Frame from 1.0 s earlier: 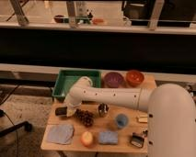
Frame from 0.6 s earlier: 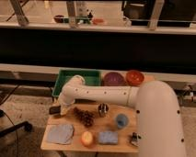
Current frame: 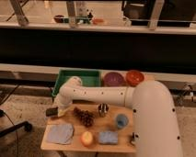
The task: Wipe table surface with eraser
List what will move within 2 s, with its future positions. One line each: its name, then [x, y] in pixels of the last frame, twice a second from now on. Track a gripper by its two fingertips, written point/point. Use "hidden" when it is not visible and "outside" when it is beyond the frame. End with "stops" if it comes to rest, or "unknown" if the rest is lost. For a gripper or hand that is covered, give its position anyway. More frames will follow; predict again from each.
robot's right gripper: [56, 110]/[55, 109] [57, 112]/[56, 110] [57, 113]/[56, 110] [59, 118]/[54, 106] [61, 121]/[53, 102]

